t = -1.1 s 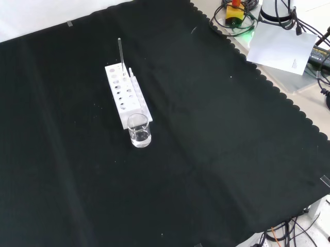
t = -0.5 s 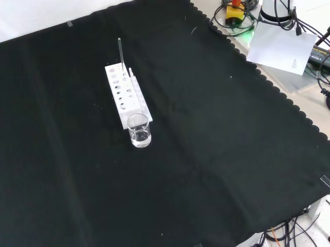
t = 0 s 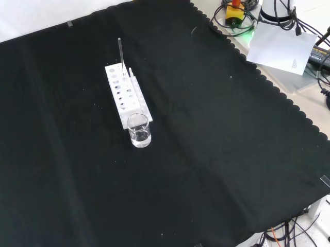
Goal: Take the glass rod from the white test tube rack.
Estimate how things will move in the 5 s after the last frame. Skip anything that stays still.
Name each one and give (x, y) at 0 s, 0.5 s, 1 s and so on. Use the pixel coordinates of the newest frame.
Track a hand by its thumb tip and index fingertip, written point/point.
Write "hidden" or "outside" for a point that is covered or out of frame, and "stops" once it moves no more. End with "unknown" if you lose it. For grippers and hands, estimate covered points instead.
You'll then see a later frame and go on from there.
white and black robot hand: outside outside outside outside outside (129, 26)/(93, 18) (133, 33)/(97, 27) (134, 38)/(100, 34) (133, 40)/(101, 38) (132, 42)/(102, 41) (131, 44)/(105, 45)

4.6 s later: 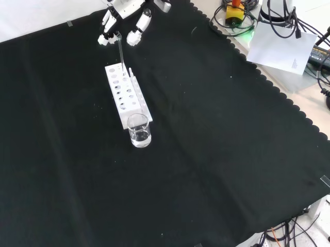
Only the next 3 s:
glass rod: (123, 66) (123, 66) (123, 66) (123, 67) (124, 67) (122, 54) (122, 36)
white and black robot hand: (131, 42)/(103, 42) (131, 44)/(105, 46) (130, 46)/(109, 49) (128, 46)/(114, 50) (126, 46)/(117, 50) (124, 31)/(115, 34) (126, 10)/(116, 12)

